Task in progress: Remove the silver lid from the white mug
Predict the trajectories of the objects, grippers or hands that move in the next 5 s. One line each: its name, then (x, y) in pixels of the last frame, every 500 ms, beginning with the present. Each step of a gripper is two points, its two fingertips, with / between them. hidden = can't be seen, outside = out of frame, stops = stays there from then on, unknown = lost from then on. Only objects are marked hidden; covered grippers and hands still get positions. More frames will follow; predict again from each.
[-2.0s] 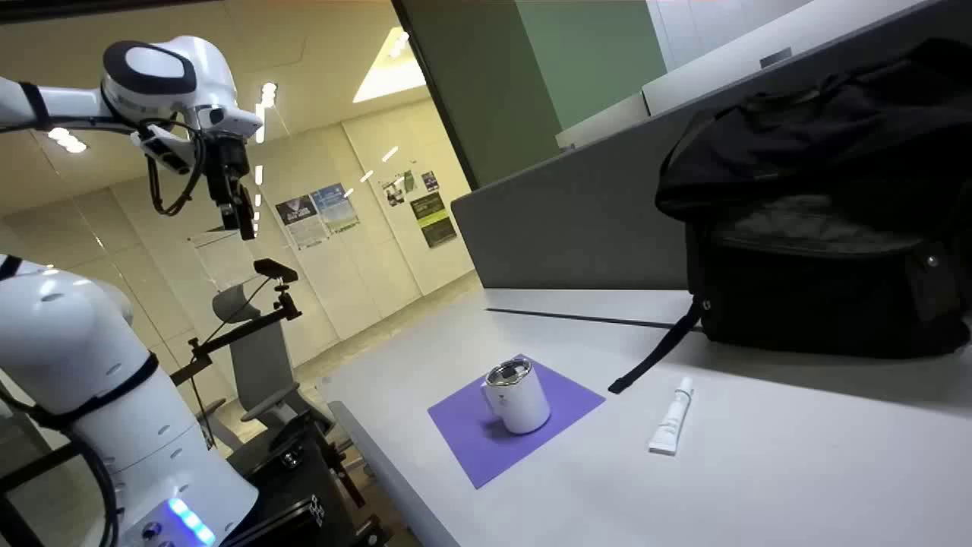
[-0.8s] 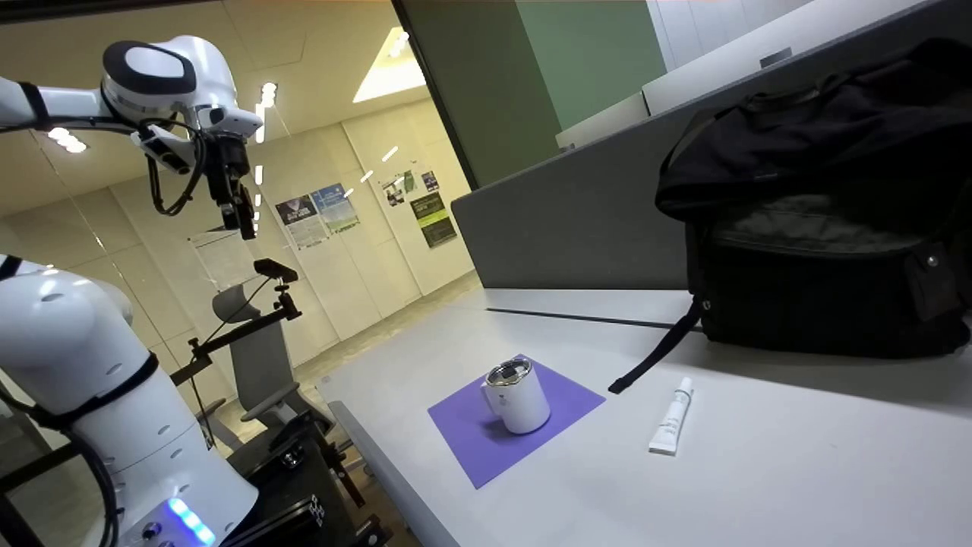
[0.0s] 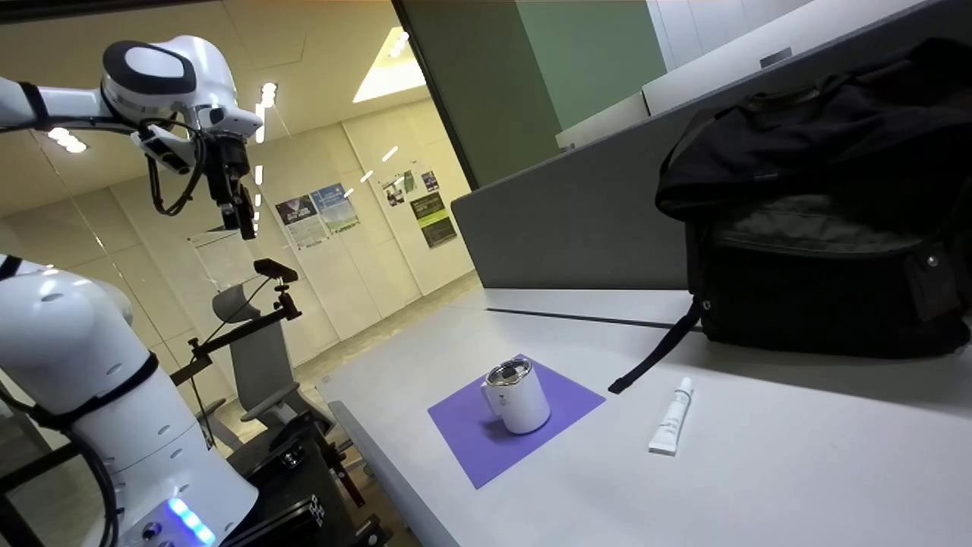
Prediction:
gripper: (237, 228)/(250, 238) (237, 228)/(250, 238) (281, 218)/(293, 230) (330, 202)/(350, 222) (330, 204)/(355, 222) (330, 204)/(354, 222) (353, 203)/(372, 220) (427, 255)/(430, 262) (476, 303)/(474, 304) (498, 305)/(498, 305) (499, 313)/(498, 313)

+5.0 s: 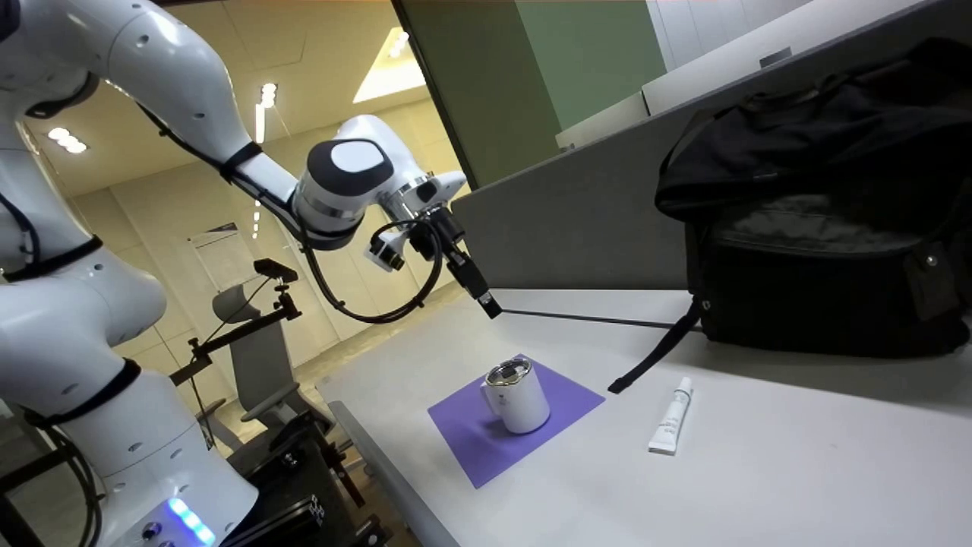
gripper: (499, 313)/(498, 313) (499, 313)/(498, 313) (499, 313)/(499, 313) (506, 336)/(506, 336) (519, 360)/(519, 360) (515, 365)/(515, 365) stops

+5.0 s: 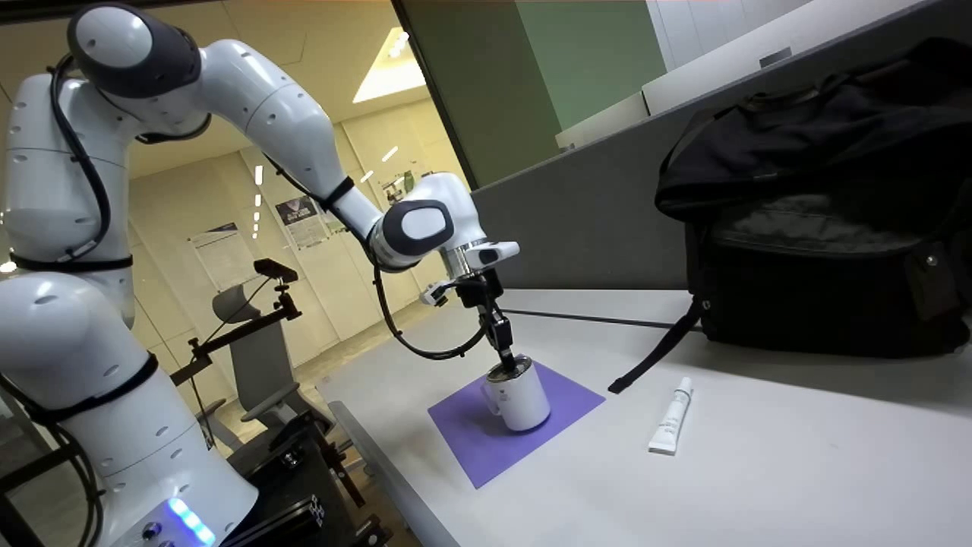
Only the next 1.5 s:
gripper: (512, 367)/(512, 367) (512, 347)/(512, 347) (509, 316)/(509, 316) (512, 296)/(501, 297)

